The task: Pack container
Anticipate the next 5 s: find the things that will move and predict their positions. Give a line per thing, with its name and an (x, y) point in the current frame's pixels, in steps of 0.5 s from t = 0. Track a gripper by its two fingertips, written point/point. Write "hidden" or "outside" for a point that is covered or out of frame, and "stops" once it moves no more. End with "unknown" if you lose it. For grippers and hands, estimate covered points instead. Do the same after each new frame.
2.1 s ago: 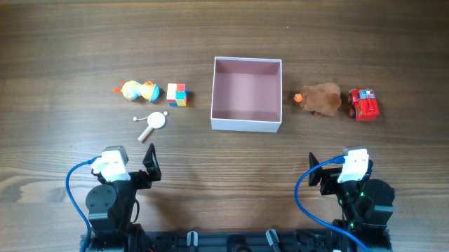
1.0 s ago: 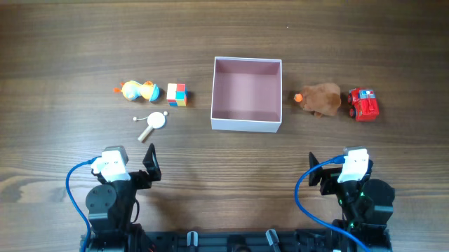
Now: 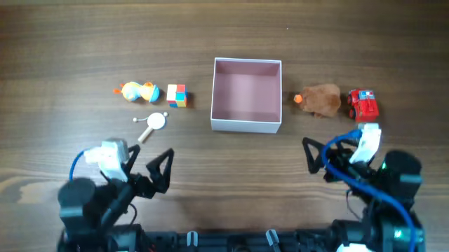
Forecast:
brown plush animal: (319, 99) (319, 99) (318, 99) (318, 99) (317, 87) (276, 76) (236, 84) (235, 81) (234, 78) (235, 80) (236, 83)
robot's left gripper: (139, 146)/(171, 151) (137, 135)/(167, 123) stops
robot's right gripper: (305, 140)/(334, 139) (322, 108)/(357, 116) (306, 92)/(340, 90) (306, 99)/(321, 101) (314, 81)/(327, 82) (239, 79)/(250, 81) (225, 85)/(235, 87) (222, 86)/(240, 85) (223, 80)/(246, 77) (221, 86)/(251, 81) (247, 67)/(281, 62)

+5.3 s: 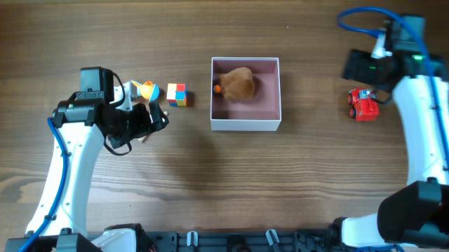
red toy truck: (363, 104) (363, 104) (363, 104) (363, 105) (336, 76) (263, 83) (265, 79) (264, 88) (264, 87) (263, 85) (263, 83)
robot's right gripper: (351, 69)/(388, 79) (355, 93)/(387, 97) (356, 98)/(378, 101) (357, 104)/(372, 106) (340, 78)/(356, 79) (258, 85)/(274, 84) (259, 80)/(274, 80) (252, 72)/(279, 71) (263, 100)/(263, 100) (258, 99)/(258, 99) (248, 82)/(259, 81)

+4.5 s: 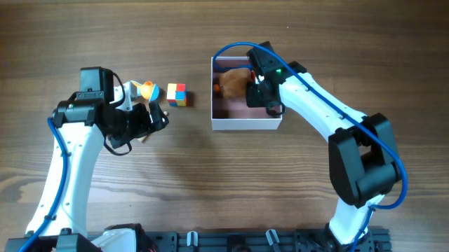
multicolored puzzle cube: (177, 94) (177, 94) (177, 94) (177, 94) (177, 94) (177, 95) (177, 98) (201, 75) hidden (267, 106) (267, 106)
robot's left gripper: (137, 134)/(167, 122) (137, 134)/(167, 122) (137, 132)/(166, 119) (139, 82)/(177, 75) (168, 80)/(195, 80) (164, 87)/(192, 87) (170, 96)/(185, 96) (189, 70)/(207, 69) (255, 93)/(272, 93) (259, 102)/(280, 102) (139, 72)/(169, 66)
robot's right gripper: (258, 99)/(258, 99) (248, 82)/(259, 81) (322, 57)/(359, 65) (355, 77)/(391, 93) (339, 77)/(371, 95) (335, 78)/(366, 95) stops

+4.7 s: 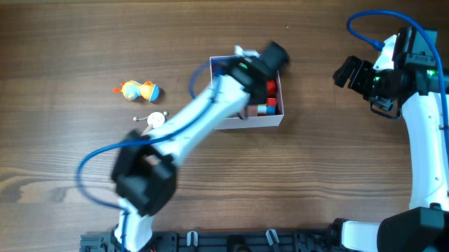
yellow and blue toy duck: (138, 91) (139, 91) (139, 92) (139, 93) (140, 95) (159, 86) (210, 95) (220, 104) (229, 113) stops
robot's left gripper: (231, 93)/(254, 93) (119, 84)/(145, 77) (126, 86)/(152, 81) (134, 92)/(155, 89) (145, 95)/(145, 95) (144, 74)/(145, 74) (237, 85)/(238, 85) (231, 100)/(231, 100) (222, 107)/(231, 108) (220, 96)/(234, 96) (135, 101)/(160, 103)

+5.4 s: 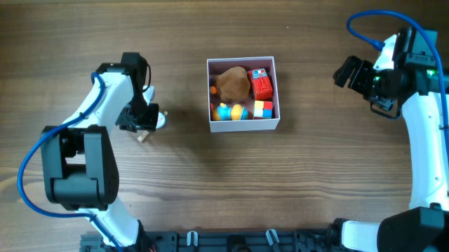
white rattle drum with wooden handle: (153, 124) (152, 124) (148, 129) hidden hidden hidden hidden hidden hidden (247, 109) (247, 109)
robot's left gripper: (137, 131)/(152, 132) (142, 132)/(154, 133) (147, 140)/(148, 140) (230, 87)/(233, 88) (253, 107)/(256, 108) (233, 98)/(244, 102) (243, 87)/(245, 87) (243, 114)/(246, 115) (234, 99)/(250, 103) (95, 70)/(137, 58) (93, 71)/(135, 58)
robot's right gripper: (335, 75)/(366, 92) (335, 75)/(366, 92) (335, 75)/(366, 92) (335, 75)/(366, 92) (335, 75)/(366, 92) (335, 75)/(366, 92) (335, 75)/(366, 92) (335, 75)/(366, 92) (335, 75)/(366, 92) (335, 75)/(366, 92) (337, 70)/(372, 85)

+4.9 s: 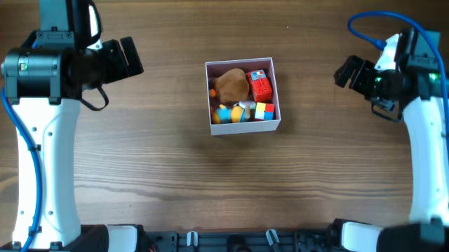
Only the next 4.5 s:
robot's left gripper: (93, 71)/(135, 58) (93, 71)/(135, 58) (93, 71)/(135, 58) (93, 71)/(135, 58) (93, 71)/(136, 59) (80, 111)/(121, 100) (113, 142)/(148, 138) (119, 143)/(153, 139) stops
robot's right gripper: (336, 74)/(368, 90) (378, 98)/(427, 109) (325, 144)/(362, 146) (318, 149)/(353, 151) stops

